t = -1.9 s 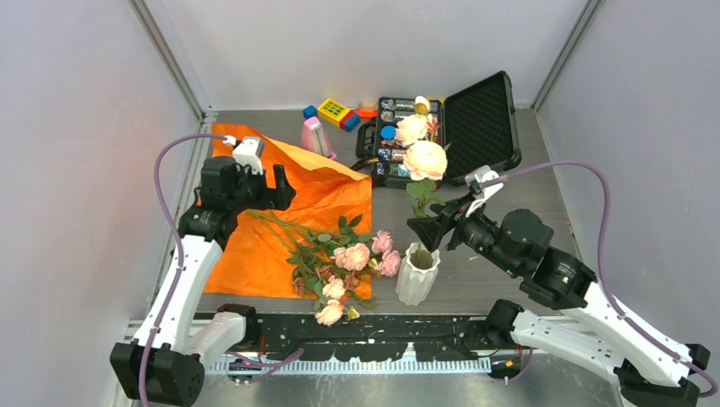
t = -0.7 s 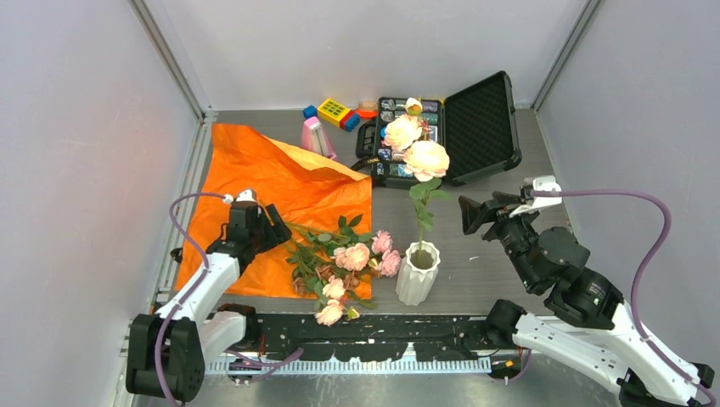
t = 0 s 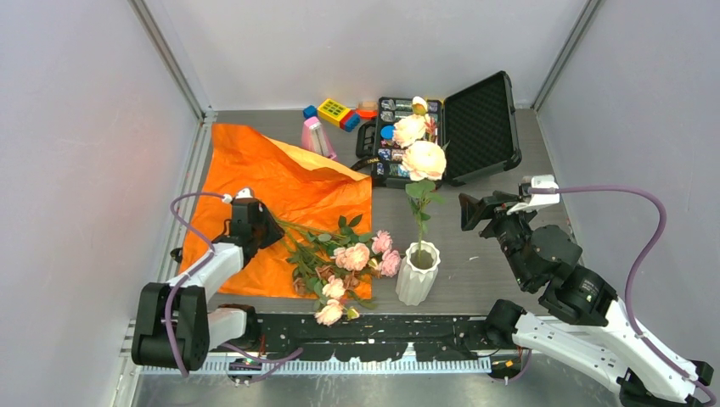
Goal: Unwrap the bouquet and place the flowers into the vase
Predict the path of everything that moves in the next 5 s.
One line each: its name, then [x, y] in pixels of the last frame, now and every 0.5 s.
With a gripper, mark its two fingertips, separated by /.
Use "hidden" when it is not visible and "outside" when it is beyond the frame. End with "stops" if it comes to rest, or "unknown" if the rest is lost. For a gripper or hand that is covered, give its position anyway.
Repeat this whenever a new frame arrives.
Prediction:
peach rose stem with bud: [327, 271] [321, 274] [315, 278] [308, 281] [299, 270] [289, 259] [280, 248] [277, 234] [299, 233] [305, 234] [308, 236]
brown rose bunch: [315, 273] [314, 272] [314, 272] [313, 271] [312, 267] [312, 262] [312, 258] [318, 286] stops
robot's left gripper: [275, 234]/[282, 230] [275, 237]/[282, 232] [280, 234]/[284, 231] [281, 232]/[282, 231] [271, 227]/[272, 226] [263, 211]/[264, 211] [250, 193]/[251, 193] [238, 175]/[240, 174] [268, 159]/[269, 159] [277, 159]/[278, 159] [280, 163]/[281, 163]
robot's right gripper: [460, 193]/[491, 190] [459, 193]/[491, 190] [454, 193]/[486, 190] [454, 193]/[486, 189] [454, 193]/[486, 189] [458, 192]/[489, 189] [459, 188]/[490, 183] [438, 189]/[469, 178] [434, 184]/[459, 167] [385, 203]/[395, 181] [328, 234]/[341, 208]

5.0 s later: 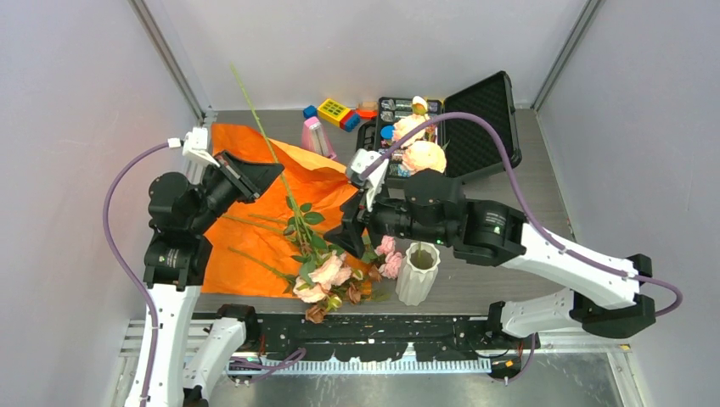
peach rose stem with bud: [308, 236] [308, 241] [312, 239] [329, 249] [347, 258] [364, 268] [372, 277] [377, 281] [383, 276] [389, 265] [391, 246]
robot's left gripper: [280, 164]/[281, 164] [280, 167]/[280, 167] [277, 174]/[280, 174] [252, 196]/[271, 199] [288, 200]/[304, 217] [300, 220]/[314, 249] [310, 228]/[321, 261] [322, 244]/[325, 256] [327, 264]/[328, 266] [326, 268]/[326, 270] [331, 264]/[331, 267]
robot's right gripper: [325, 234]/[339, 207] [290, 243]/[308, 220] [302, 228]/[302, 228] [326, 223]/[327, 223] [335, 240]/[335, 240] [346, 262]/[347, 261] [352, 273]/[352, 273] [355, 280]/[356, 280] [360, 283]/[361, 282] [346, 277]/[358, 261] [342, 218]/[365, 191]

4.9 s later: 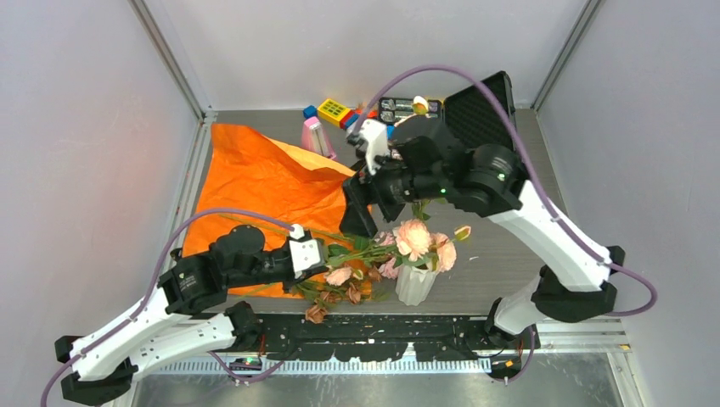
peach rose stem with bud: [391, 248] [391, 228] [386, 179] [381, 129] [386, 112] [390, 108] [421, 109] [463, 110] [498, 108] [503, 112] [467, 129]
robot's left gripper: [330, 265]/[330, 267] [338, 256]/[339, 258] [348, 227]/[349, 229] [350, 205]/[351, 207] [364, 195]/[365, 198] [365, 197]/[366, 199] [356, 185]/[376, 219] [337, 170]/[359, 199] [318, 168]/[343, 191] [283, 172]/[312, 176] [279, 171]/[308, 174]
robot's right gripper: [341, 227]/[362, 201] [373, 169]/[403, 143] [434, 134]/[462, 115] [442, 146]/[462, 121] [348, 186]/[361, 166] [345, 181]/[347, 178] [356, 181]/[356, 180] [393, 175]/[394, 173] [429, 167]/[430, 165] [441, 168]/[443, 166] [430, 183]/[432, 182]

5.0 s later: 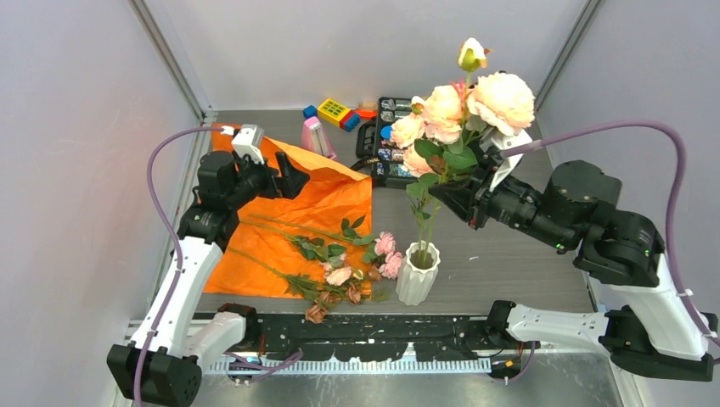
peach rose stem: [419, 166] [419, 166] [420, 166] [419, 166] [421, 170] [428, 181] [431, 187] stops
peach rose stem with bud: [464, 130] [434, 149] [439, 164] [427, 183] [413, 197] [397, 203] [388, 206] stops
robot's left gripper: [279, 171]/[308, 175] [278, 171]/[307, 175] [274, 171]/[304, 174] [273, 171]/[302, 174] [272, 171]/[301, 173] [271, 173]/[301, 173] [269, 203]/[296, 196] [276, 237]/[299, 225] [257, 253]/[275, 236] [260, 270]/[271, 257] [264, 268]/[270, 261]
robot's right gripper: [428, 185]/[430, 183] [416, 207]/[417, 205] [418, 223]/[419, 221] [414, 230]/[417, 227] [417, 240]/[430, 227] [433, 241]/[451, 222] [455, 215]/[482, 201] [461, 196]/[492, 190] [462, 190]/[493, 186] [473, 189]/[504, 186] [475, 188]/[506, 186]

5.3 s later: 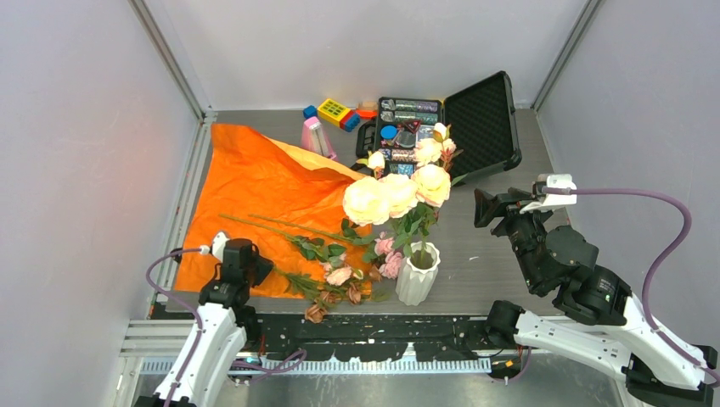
brown rose bunch: [318, 289] [322, 297] [328, 293] [335, 288] [330, 297] [318, 315] [306, 333] [297, 340] [296, 341] [283, 338] [273, 329]
robot's left gripper: [266, 266]/[269, 262] [270, 256]/[271, 255] [275, 222]/[275, 221] [290, 205]/[291, 205] [309, 220]/[309, 219] [317, 227]/[317, 227] [321, 243]/[322, 242] [326, 253]/[327, 253] stops
robot's right gripper: [475, 188]/[506, 186] [472, 191]/[503, 187] [436, 209]/[461, 191] [435, 235]/[450, 210] [406, 279]/[410, 251] [401, 291]/[399, 261] [371, 302]/[367, 269] [347, 308]/[343, 271] [320, 313]/[316, 278] [316, 301]/[313, 267] [307, 274]/[307, 271]

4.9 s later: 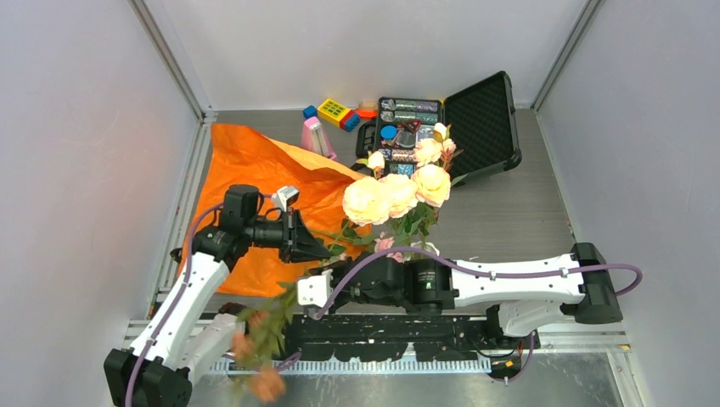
brown rose bunch: [270, 335] [294, 283] [329, 226] [393, 173] [414, 166] [435, 160] [445, 165] [445, 172] [460, 192] stops
robot's left gripper: [330, 255]/[330, 254] [323, 248]/[334, 234] [293, 203]/[310, 192] [258, 192]/[288, 185] [257, 199]/[287, 193] [255, 199]/[285, 193] [256, 200]/[287, 194] stops
robot's right gripper: [309, 279]/[309, 272] [318, 265]/[318, 265] [349, 266]/[349, 266] [386, 223]/[386, 223] [404, 201]/[404, 201] [411, 209]/[411, 208] [419, 219]/[419, 219] [415, 228]/[415, 228] [413, 232]/[415, 230] [412, 241]/[425, 229] [433, 237]/[449, 222]

